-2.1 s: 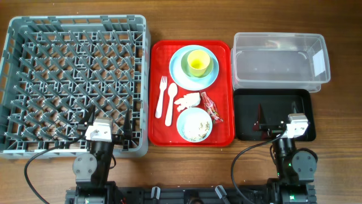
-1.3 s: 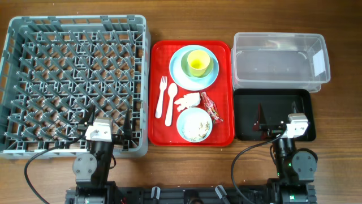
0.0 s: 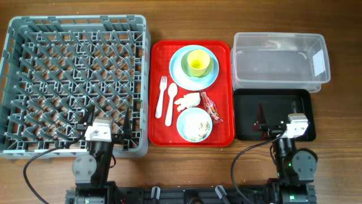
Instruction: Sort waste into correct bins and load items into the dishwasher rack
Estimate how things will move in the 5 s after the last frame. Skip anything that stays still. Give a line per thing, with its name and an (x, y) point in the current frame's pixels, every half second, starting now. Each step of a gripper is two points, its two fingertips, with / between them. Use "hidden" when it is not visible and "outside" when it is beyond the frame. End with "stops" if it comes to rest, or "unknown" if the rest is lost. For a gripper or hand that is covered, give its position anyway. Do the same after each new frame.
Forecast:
robot's left gripper: (94, 105)/(126, 108) (72, 98)/(112, 104) (104, 74)/(129, 72) (133, 85)/(142, 84) (152, 83)/(157, 83) (169, 94)/(174, 94) (169, 102)/(173, 102) (171, 102)/(175, 102) (172, 104)/(173, 105) (164, 90)/(164, 90) (127, 77)/(128, 77)

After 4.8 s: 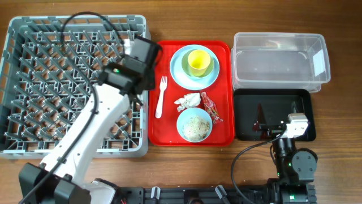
white plastic spoon: hidden (134, 88) (135, 86) (137, 83) (135, 90) (133, 91) (132, 92) (132, 93) (135, 95) (138, 98) (139, 99)
robot's left gripper: (136, 76)/(137, 76) (134, 82)/(134, 82) (137, 86)/(137, 86) (132, 84)/(139, 83) (133, 83)/(134, 82) (128, 74)/(136, 72) (129, 73)/(129, 73) (129, 70)/(129, 70) (125, 77)/(138, 75) (149, 82)/(153, 82) (159, 93)/(166, 93)

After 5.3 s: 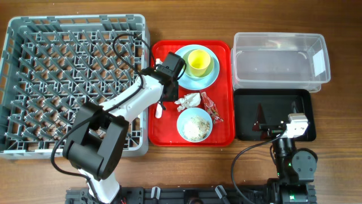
white plastic fork: (161, 97) (162, 98) (151, 97) (136, 95) hidden hidden hidden hidden (134, 88) stops
robot's left gripper: (161, 94)/(167, 94) (163, 95)/(165, 95) (159, 84)/(159, 84) (131, 88)/(131, 88) (128, 90)/(131, 90) (140, 89)/(147, 89) (119, 90)/(135, 83) (84, 96)/(107, 76) stops
robot's right gripper: (261, 104)/(292, 103) (261, 104)/(292, 103) (261, 104)/(292, 103) (261, 104)/(292, 103) (261, 104)/(292, 103) (261, 104)/(292, 103) (260, 104)/(292, 103) (252, 87)/(281, 82) (222, 104)/(225, 104) (173, 139)/(182, 134) (173, 135)/(179, 131)

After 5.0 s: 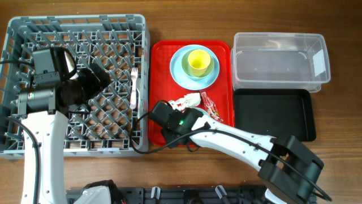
light blue bowl: (195, 125) (194, 125) (202, 119) (212, 112) (254, 103) (271, 113) (274, 104) (271, 98) (268, 98) (265, 94) (266, 80)
rice and food scraps: hidden hidden hidden (213, 116) (256, 108) (275, 120) (277, 120) (273, 120) (271, 119) stops
robot's right gripper: (173, 135)/(179, 131) (178, 135)/(180, 134) (180, 136)/(180, 135) (195, 117)/(195, 117) (242, 99)/(242, 99) (268, 109)/(268, 109) (274, 102)/(274, 102) (271, 102)/(271, 102) (274, 96)/(274, 96) (275, 95)/(275, 95) (279, 90)/(279, 90)

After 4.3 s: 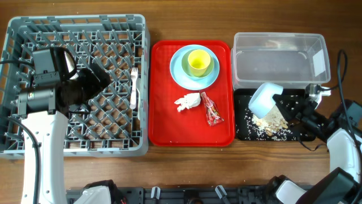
light blue bowl: (265, 100) (265, 86) (266, 71) (234, 69) (187, 120) (173, 125) (168, 127) stops
crumpled white napkin: (188, 101) (188, 101) (188, 101) (188, 101) (188, 101) (188, 101) (188, 101) (188, 101) (186, 94) (260, 49) hidden
robot's right gripper: (274, 96)/(274, 96) (278, 91)/(278, 91) (284, 84)/(284, 84) (240, 62)/(240, 62) (175, 130)/(175, 130) (157, 130)/(170, 125) (191, 91)/(203, 91) (191, 97)/(203, 98) (192, 91)/(192, 91) (273, 52)/(273, 52) (255, 57)/(274, 63)

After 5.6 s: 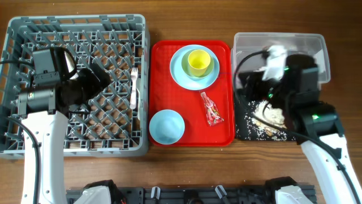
red candy wrapper: (212, 108) (212, 108) (211, 108) (208, 102) (262, 56) hidden (262, 73) (253, 70) (250, 70) stops
robot's left gripper: (85, 95)/(108, 76) (85, 96)/(108, 76) (85, 95)/(108, 76) (85, 96)/(108, 76) (85, 95)/(108, 76) (85, 96)/(108, 76) (85, 95)/(108, 76) (85, 95)/(108, 76) (85, 95)/(108, 76) (85, 93)/(107, 73) (144, 111)/(149, 110)
robot's right gripper: (238, 77)/(243, 77) (200, 108)/(207, 107) (203, 109)/(205, 109) (204, 102)/(205, 102) (263, 59)/(263, 59) (276, 50)/(276, 50) (269, 59)/(269, 60) (261, 37)/(271, 53) (253, 57)/(280, 45) stops

